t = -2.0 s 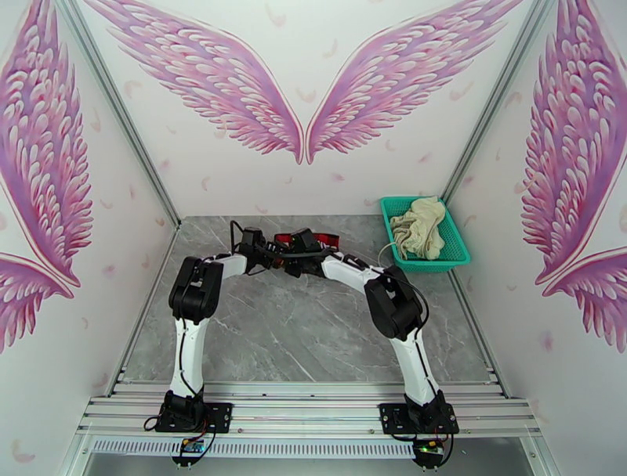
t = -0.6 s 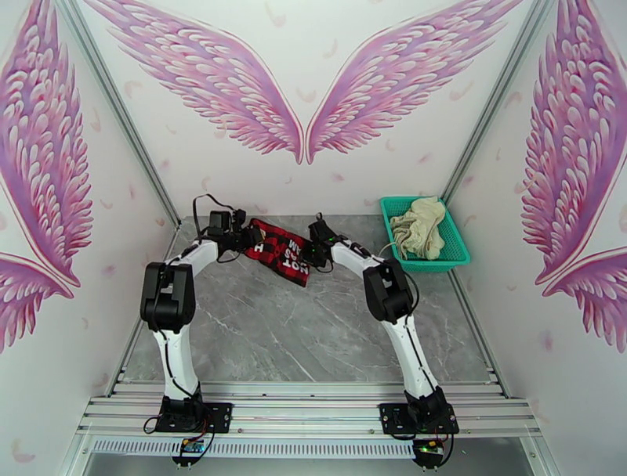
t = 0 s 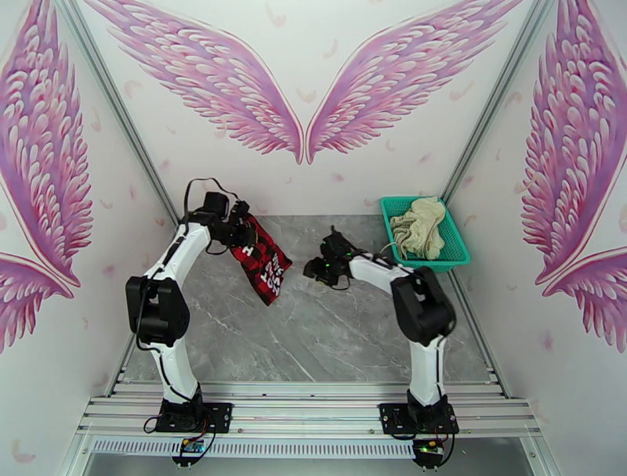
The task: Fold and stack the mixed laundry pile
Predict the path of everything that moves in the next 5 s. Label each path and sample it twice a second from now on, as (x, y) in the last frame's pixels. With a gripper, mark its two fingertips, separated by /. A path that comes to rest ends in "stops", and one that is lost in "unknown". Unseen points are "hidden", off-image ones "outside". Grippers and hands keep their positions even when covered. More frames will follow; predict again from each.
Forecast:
red and black plaid shirt: (262, 258) (308, 285) (330, 310) (333, 318) (330, 315) (318, 296) (315, 293) stops
left gripper: (256, 239)/(256, 235) (329, 281)/(331, 278) (362, 321)/(364, 318) (344, 303)/(351, 293) (305, 294)/(310, 285) (284, 298)/(285, 292) (294, 288)/(295, 283) (302, 280)/(303, 276) (291, 282)/(291, 277) (250, 298)/(256, 285) (254, 310)/(268, 290)
right gripper: (315, 281)/(305, 269) (375, 298)/(362, 284) (395, 303)/(383, 291) (391, 312)/(377, 300) (372, 320)/(362, 311) (348, 292)/(341, 287) (340, 286)/(336, 281) (335, 280)/(332, 276) (326, 289)/(323, 284) (297, 323)/(292, 316) (297, 318)/(294, 313)

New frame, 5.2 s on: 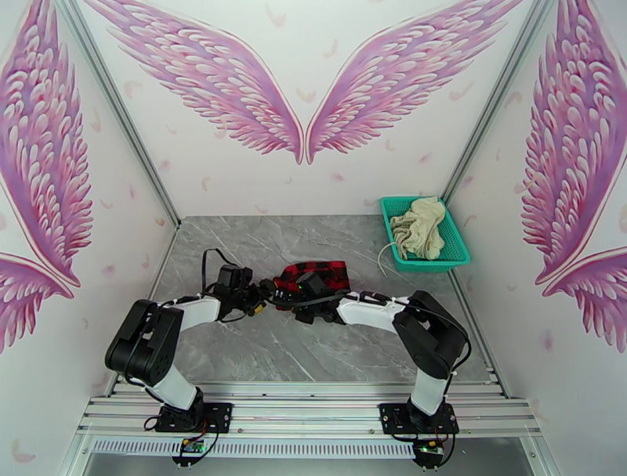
red and black plaid shirt: (315, 289) (315, 288) (312, 282) (257, 258) (218, 244) (201, 245) (194, 246) (189, 242) stops
cream drawstring shorts: (418, 229) (418, 229) (418, 229) (418, 229) (418, 229) (418, 229) (418, 229) (418, 229) (418, 229) (418, 230) (407, 234)
left gripper: (260, 310)/(273, 289) (272, 310)/(280, 288) (284, 288)/(285, 284) (231, 256)/(231, 252) (193, 237)/(193, 234) (179, 239)/(179, 235) (185, 234)/(185, 224) (215, 245)/(215, 235) (233, 245)/(233, 236) (246, 236)/(245, 229) (251, 245)/(250, 239)
right gripper: (298, 315)/(295, 310) (298, 312)/(296, 308) (292, 310)/(293, 303) (329, 293)/(326, 280) (351, 282)/(346, 267) (349, 281)/(345, 267) (353, 273)/(351, 259) (387, 259)/(383, 246) (401, 252)/(397, 242) (403, 249)/(400, 243) (396, 245)/(395, 239)

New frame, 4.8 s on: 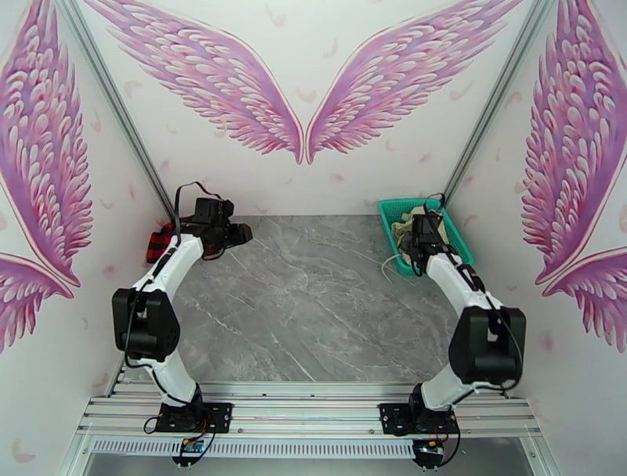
cream drawstring shorts: (419, 235) (388, 233) (326, 257) (319, 272) (312, 288) (306, 300) (307, 296) (311, 286) (323, 273) (336, 259) (327, 288)
left gripper: (250, 237)/(249, 230) (254, 256)/(253, 251) (250, 247)/(249, 242) (269, 249)/(270, 243) (289, 252)/(291, 245) (302, 254)/(306, 248) (300, 250)/(302, 246) (297, 237)/(298, 232) (288, 220)/(288, 214) (278, 203)/(277, 197) (272, 236)/(272, 231)
right gripper: (404, 249)/(402, 244) (384, 239)/(384, 233) (339, 217)/(340, 211) (342, 241)/(343, 232) (345, 264)/(346, 254) (350, 283)/(346, 272) (352, 277)/(343, 270) (353, 252)/(353, 248) (384, 216)/(386, 211) (415, 181)/(418, 173) (357, 206)/(358, 201)

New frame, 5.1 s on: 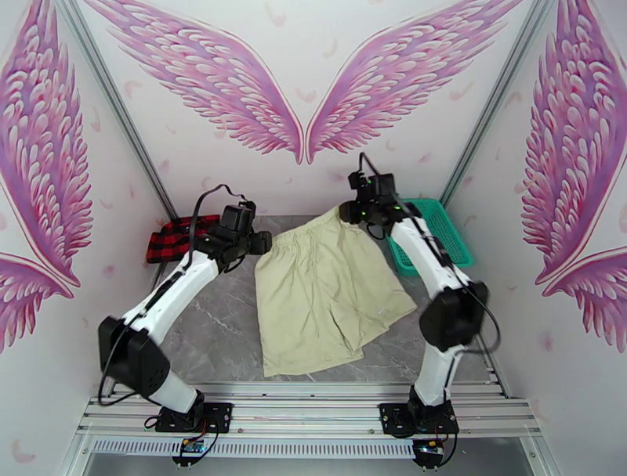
cream drawstring shorts: (324, 296) (323, 303) (323, 303) (319, 305) (314, 307) (311, 308) (310, 308) (306, 304) (301, 299) (297, 294) (294, 293)
left gripper: (271, 245)/(271, 240) (265, 252)/(265, 246) (275, 258)/(278, 252) (263, 283)/(266, 278) (251, 308)/(253, 304) (251, 306)/(254, 303) (269, 266)/(272, 263) (263, 259)/(265, 256) (251, 260)/(252, 256) (240, 260)/(240, 257) (236, 277)/(236, 273)
right gripper: (341, 214)/(341, 210) (335, 238)/(335, 233) (347, 280)/(347, 273) (332, 264)/(332, 258) (318, 248)/(318, 242) (319, 249)/(319, 244) (341, 274)/(341, 269) (344, 278)/(344, 273) (343, 276)/(343, 271) (342, 274)/(342, 270) (342, 292)/(341, 287)

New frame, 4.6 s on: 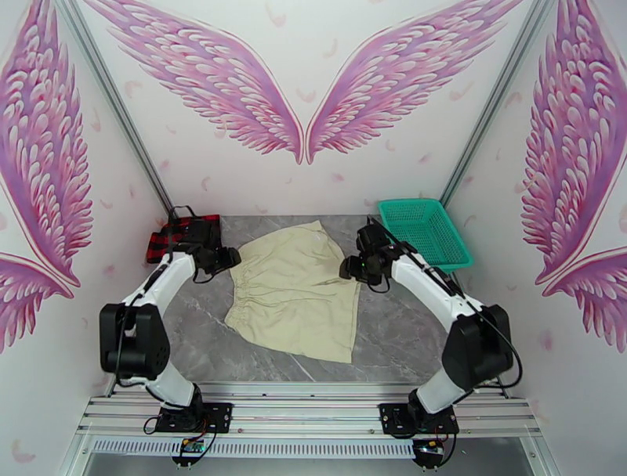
cream drawstring shorts: (296, 293) (293, 293) (291, 294) (288, 294) (289, 295) (289, 296) (290, 296) (291, 289) (292, 283) (291, 275) (289, 266)
left gripper: (238, 261)/(238, 257) (235, 282)/(236, 278) (232, 303)/(233, 299) (229, 322)/(231, 318) (228, 326)/(231, 322) (227, 330)/(230, 326) (227, 331)/(229, 327) (229, 322)/(230, 318) (231, 313)/(232, 309) (229, 295)/(229, 292) (221, 269)/(222, 265)
right gripper: (342, 274)/(342, 269) (342, 296)/(341, 291) (342, 318)/(341, 313) (342, 338)/(340, 333) (349, 349)/(342, 344) (356, 361)/(345, 355) (361, 363)/(347, 357) (356, 329)/(347, 323) (351, 295)/(348, 290) (338, 258)/(338, 254) (317, 226)/(317, 222)

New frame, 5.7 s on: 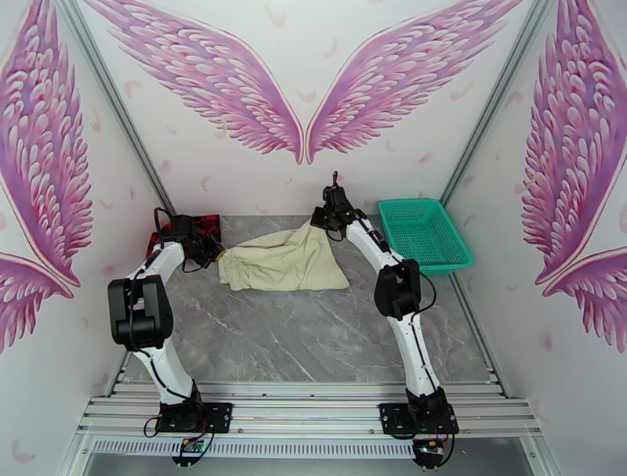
cream drawstring shorts: (286, 261) (283, 259) (284, 259) (284, 260) (291, 272) (305, 298) stops
left gripper: (221, 256)/(222, 252) (217, 251)/(222, 236) (231, 258)/(236, 247) (247, 265)/(250, 261) (251, 286)/(254, 282) (250, 302)/(253, 298) (242, 283)/(246, 277) (242, 284)/(249, 277) (242, 280)/(246, 275) (239, 276)/(241, 272) (237, 272)/(238, 269)
right gripper: (312, 224)/(312, 220) (321, 220)/(312, 208) (312, 235)/(307, 226) (301, 252)/(300, 246) (318, 276)/(316, 271) (337, 297)/(335, 292) (336, 263)/(333, 256) (336, 265)/(332, 259) (337, 263)/(333, 258) (340, 259)/(338, 255) (342, 257)/(341, 253)

